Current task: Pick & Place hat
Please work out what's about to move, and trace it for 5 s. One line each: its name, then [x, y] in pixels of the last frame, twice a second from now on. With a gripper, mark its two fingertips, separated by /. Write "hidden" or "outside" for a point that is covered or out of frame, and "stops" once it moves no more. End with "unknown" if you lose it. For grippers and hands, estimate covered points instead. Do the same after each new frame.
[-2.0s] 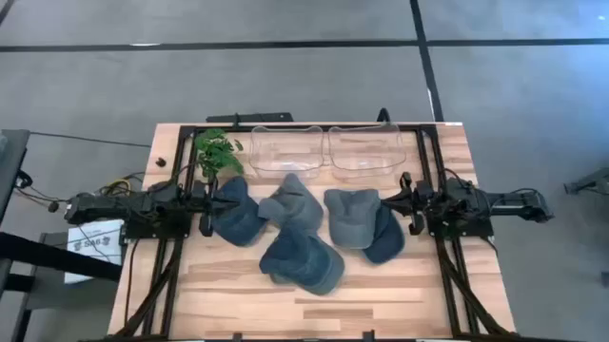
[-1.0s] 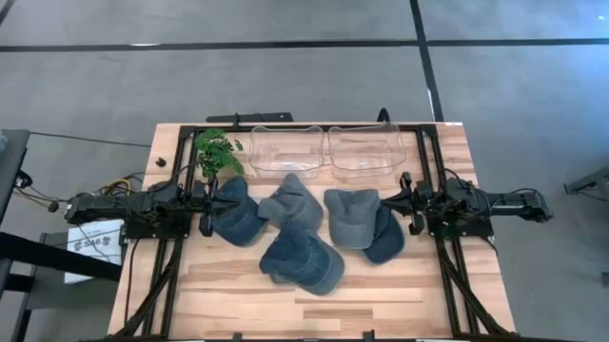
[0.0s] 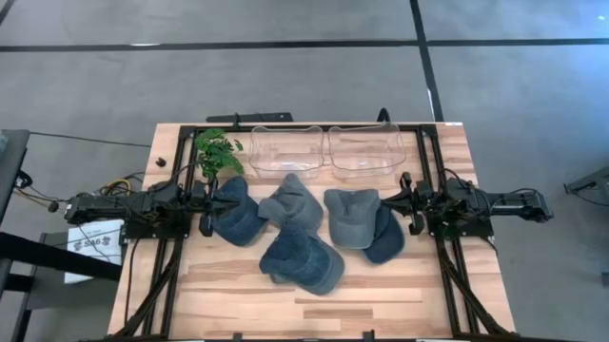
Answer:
blue denim cap: [234, 212] [234, 212] [234, 212] [234, 212] [234, 212] [234, 212] [234, 212] [234, 212] [233, 210] [227, 202] [242, 183]
robot's left gripper: [240, 204]/[240, 204] [240, 204]/[240, 204] [240, 202]/[240, 203] [239, 174]/[239, 175] [268, 170]/[268, 170] [265, 213]/[265, 213] [238, 219]/[246, 221] [225, 216]/[239, 221] [231, 214]/[237, 217] [229, 206]/[229, 206] [238, 173]/[238, 173]

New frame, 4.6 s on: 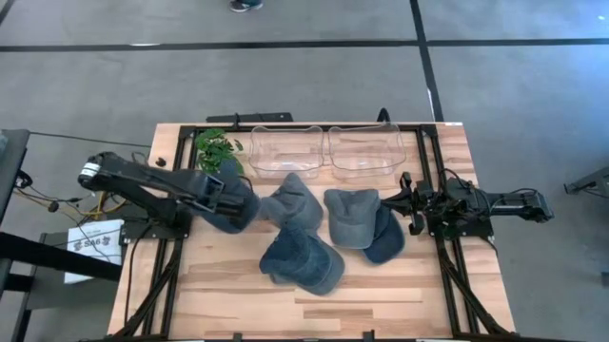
blue denim cap: [226, 199] [246, 179] [267, 158] [288, 138] [284, 144] [285, 142] [286, 142] [286, 142] [286, 142] [287, 139] [288, 133]
robot's left gripper: [228, 202]/[228, 202] [245, 166]/[245, 166] [283, 129]/[283, 129] [289, 146]/[289, 146] [290, 142]/[290, 144] [291, 139]/[291, 139] [290, 136]/[292, 142] [279, 143]/[285, 152] [288, 137]/[293, 146] [289, 140]/[289, 140] [288, 117]/[288, 117]

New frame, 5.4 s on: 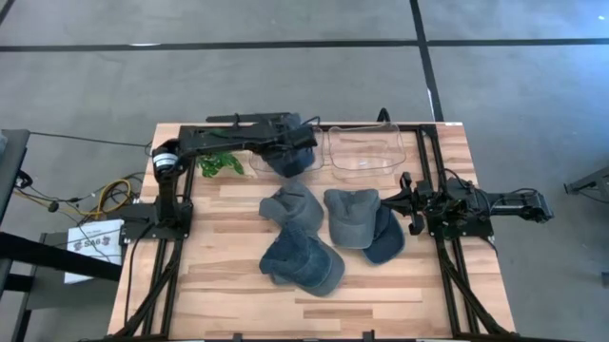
robot's left gripper: [288, 144]/[288, 146] [287, 138]/[289, 145] [286, 141]/[291, 155] [268, 156]/[274, 168] [243, 184]/[249, 188] [260, 176]/[265, 176] [264, 162]/[269, 160] [269, 157]/[272, 156] [249, 143]/[253, 143] [251, 155]/[265, 154] [264, 163]/[279, 157]
robot's right gripper: [381, 203]/[381, 203] [381, 203]/[381, 203] [381, 203]/[381, 203] [381, 203]/[381, 203] [384, 199]/[384, 199] [384, 189]/[384, 189] [377, 188]/[377, 188] [376, 188]/[376, 188] [376, 187]/[376, 187] [377, 184]/[377, 184] [377, 182]/[377, 182]

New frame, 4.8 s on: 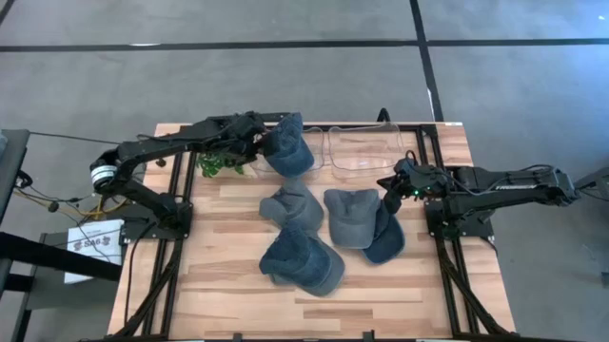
blue denim cap: [285, 145] [285, 145] [285, 144] [288, 142] [294, 138] [299, 136] [297, 137] stops
robot's left gripper: [257, 159]/[272, 154] [266, 158]/[279, 151] [261, 161]/[275, 155] [262, 151]/[275, 144] [271, 144]/[283, 137] [283, 135]/[284, 135] [288, 136]/[288, 136] [299, 125]/[300, 125] [303, 120]/[310, 123] [300, 113]/[312, 120] [301, 127]/[312, 135]

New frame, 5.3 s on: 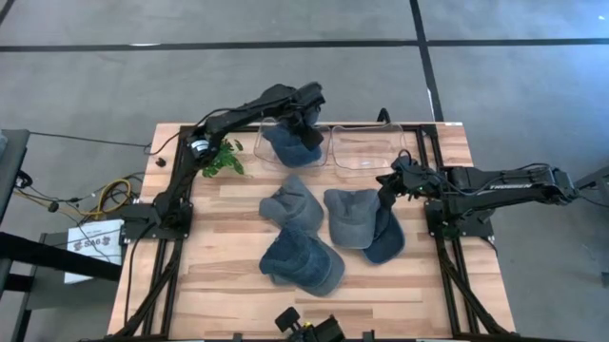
blue denim cap: [294, 140] [294, 119] [289, 122] [286, 127] [292, 141] [306, 148] [305, 142] stops
robot's left gripper: [302, 136]/[304, 138] [301, 120]/[301, 121] [301, 121]/[301, 121] [296, 131]/[296, 131] [300, 145]/[300, 146] [302, 160]/[303, 164] [297, 152]/[303, 161] [291, 141]/[297, 149] [308, 191]/[308, 191] [282, 204]/[282, 204] [249, 198]/[249, 198]
robot's right gripper: [376, 179]/[376, 179] [376, 179]/[376, 179] [374, 180]/[374, 180] [373, 179]/[373, 179] [372, 177]/[372, 177] [372, 177]/[372, 177] [372, 177]/[372, 177] [371, 177]/[371, 177] [366, 184]/[366, 184] [355, 191]/[355, 191] [376, 203]/[376, 203]

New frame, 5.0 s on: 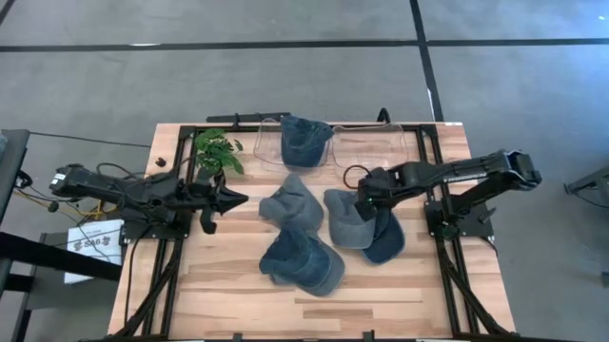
gray cap: [352, 218] [352, 218] [351, 218] [348, 220] [342, 212] [345, 177] [372, 133] [363, 135] [362, 142] stops
robot's left gripper: [249, 198]/[249, 198] [245, 200]/[245, 200] [245, 202]/[245, 202] [245, 200]/[245, 200] [245, 198]/[245, 198] [245, 193]/[245, 193] [245, 190]/[245, 190] [244, 188]/[244, 188] [243, 182]/[243, 182] [246, 190]/[246, 194] [248, 180]/[252, 189]
robot's right gripper: [376, 203]/[376, 203] [376, 214]/[382, 212] [363, 203]/[378, 203] [362, 205]/[371, 206] [352, 199]/[352, 199] [353, 156]/[353, 156] [389, 115]/[389, 115] [378, 127]/[378, 127] [377, 135]/[380, 135] [380, 119]/[389, 118] [375, 157]/[385, 151]

